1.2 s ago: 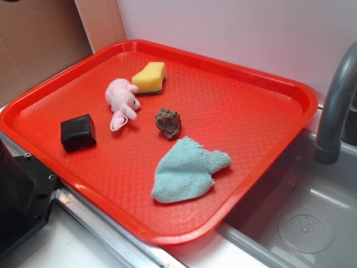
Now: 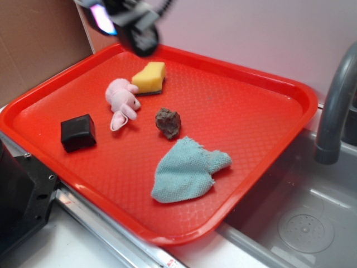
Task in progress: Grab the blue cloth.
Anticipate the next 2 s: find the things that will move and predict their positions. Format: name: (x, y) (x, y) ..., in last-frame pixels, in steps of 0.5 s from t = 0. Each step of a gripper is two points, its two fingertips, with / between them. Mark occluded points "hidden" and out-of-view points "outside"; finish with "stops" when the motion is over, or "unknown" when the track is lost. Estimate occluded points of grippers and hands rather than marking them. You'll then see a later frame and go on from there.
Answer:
robot's right gripper: (120, 36)/(148, 50) (192, 106)/(220, 133) (192, 152)/(211, 184) (189, 163)/(203, 188) (184, 161)/(191, 172)

